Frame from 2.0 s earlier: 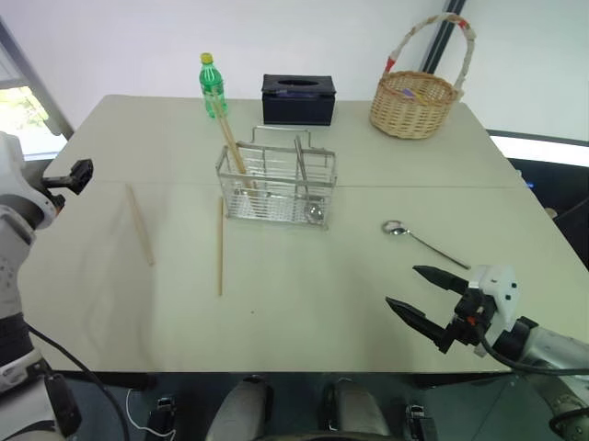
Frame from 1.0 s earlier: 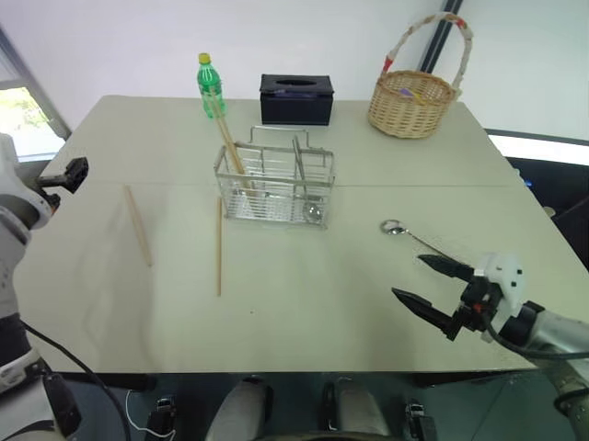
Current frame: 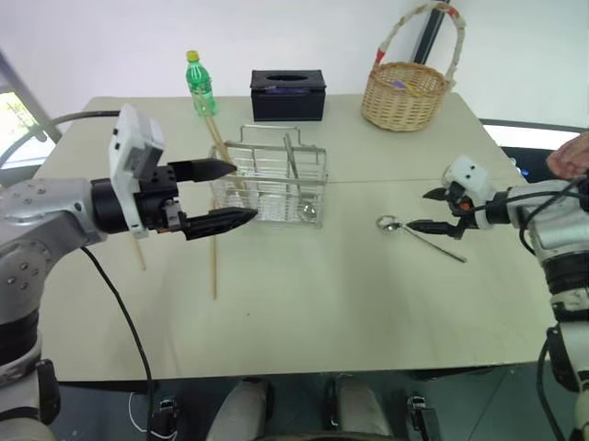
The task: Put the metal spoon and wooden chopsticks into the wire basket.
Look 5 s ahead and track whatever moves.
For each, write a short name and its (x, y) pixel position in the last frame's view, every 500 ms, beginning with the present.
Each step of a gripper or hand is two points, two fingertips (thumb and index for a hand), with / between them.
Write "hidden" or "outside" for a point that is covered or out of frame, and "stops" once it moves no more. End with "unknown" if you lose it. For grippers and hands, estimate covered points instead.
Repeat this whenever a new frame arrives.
metal spoon: (415, 236) (410, 234) (409, 235) (405, 136) (339, 108) (281, 94) (283, 163) (282, 181) (286, 181) (290, 180) (292, 180)
wooden chopstick: (132, 229) (127, 232) (124, 232) (124, 232) (124, 232) (124, 232) (124, 232) (124, 232) (128, 230) (131, 227) (127, 175)
left gripper: (259, 212)/(237, 168) (265, 233)/(250, 186) (266, 220)/(249, 174) (252, 197)/(230, 152) (239, 186)/(213, 144) (228, 179)/(199, 138) (225, 170)/(193, 130) (118, 85)/(70, 84) (132, 139)/(89, 140) (147, 193)/(108, 196) (138, 153)/(111, 155)
right gripper: (405, 225)/(422, 197) (389, 245)/(402, 223) (395, 232)/(399, 229) (395, 135)/(398, 131) (330, 105)/(334, 100) (273, 89)/(279, 84) (282, 100)/(314, 94) (360, 130)/(380, 85) (361, 199)/(375, 153) (362, 268)/(369, 221) (362, 277)/(369, 232)
human hand: (549, 162)/(556, 175) (565, 152)/(573, 155) (547, 168)/(551, 178) outside outside (571, 186)/(576, 194) (549, 132)/(553, 137) outside outside outside outside

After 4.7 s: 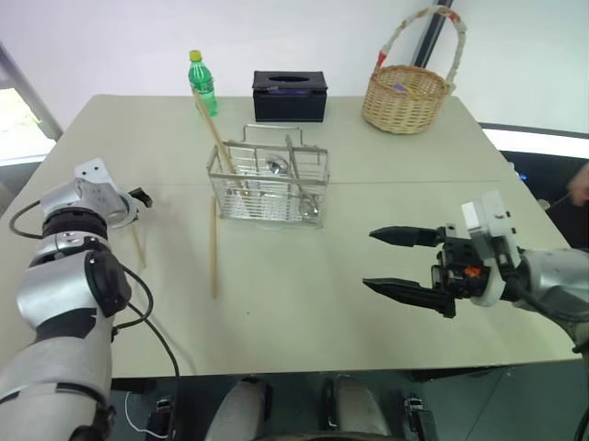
wooden chopstick: (132, 226) (125, 141) (118, 57) (180, 47) (235, 93) (251, 133) (257, 146) (256, 146) (260, 145) (265, 144) (268, 144)
left gripper: (151, 203)/(115, 207) (129, 119)/(108, 120) (107, 35)/(101, 34) (177, 35)/(171, 35) (240, 74)/(225, 71) (244, 81)/(209, 77) (191, 67)/(143, 63) (161, 118)/(112, 115) (208, 196)/(169, 198) (224, 207)/(188, 208) (224, 206)/(194, 208)
right gripper: (362, 280)/(368, 234) (362, 274)/(370, 231) (362, 268)/(372, 227) (360, 265)/(374, 226) (359, 258)/(376, 222) (359, 242)/(378, 207) (356, 231)/(375, 198) (353, 240)/(370, 207) (355, 247)/(371, 214) (358, 251)/(375, 218) (358, 246)/(376, 213)
human hand: (569, 191)/(575, 203) outside outside outside outside (557, 165)/(566, 177) (554, 174)/(563, 189) (563, 174)/(571, 183) (569, 164)/(579, 171) (575, 196)/(583, 209) outside

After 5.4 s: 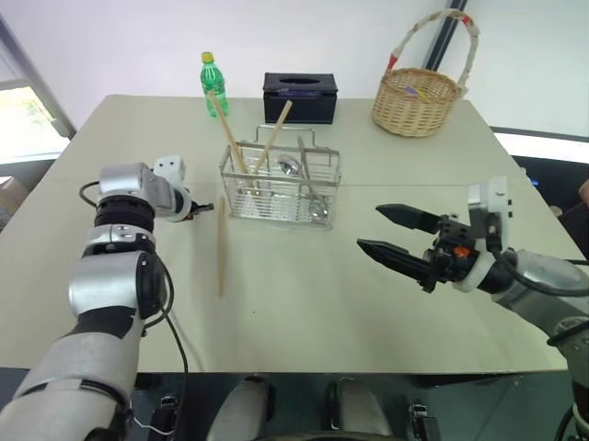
left gripper: (214, 207)/(209, 208) (213, 208)/(202, 208) (212, 209)/(194, 209) (213, 212)/(190, 211) (209, 208)/(186, 207) (206, 204)/(183, 204) (206, 200)/(185, 200) (217, 203)/(202, 204) (227, 205)/(218, 206) (222, 209)/(201, 209) (218, 210)/(197, 211)
human hand: (580, 192)/(586, 204) outside outside outside outside outside outside outside (515, 162)/(526, 175) (512, 160)/(524, 175) (510, 157)/(525, 174)

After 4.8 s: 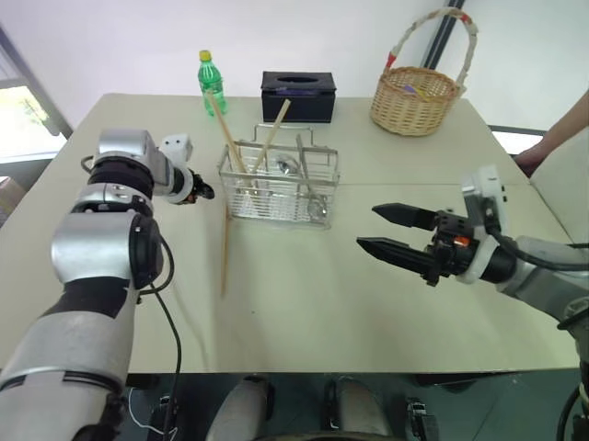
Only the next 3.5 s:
wooden chopstick: (225, 246) (223, 245) (227, 245) (224, 244) (196, 219) (191, 158) (213, 101) (234, 75)
left gripper: (214, 197)/(191, 197) (225, 231)/(204, 233) (234, 232)/(214, 235) (232, 227)/(223, 230) (201, 204)/(195, 206) (193, 149)/(188, 148) (215, 91)/(209, 91) (237, 72)/(231, 71)
human hand: (514, 161)/(526, 175) (505, 152)/(522, 173) (508, 154)/(526, 175) (507, 153)/(524, 173) (506, 155)/(523, 174) (512, 161)/(528, 179) (516, 167)/(532, 184) (520, 169)/(535, 188)

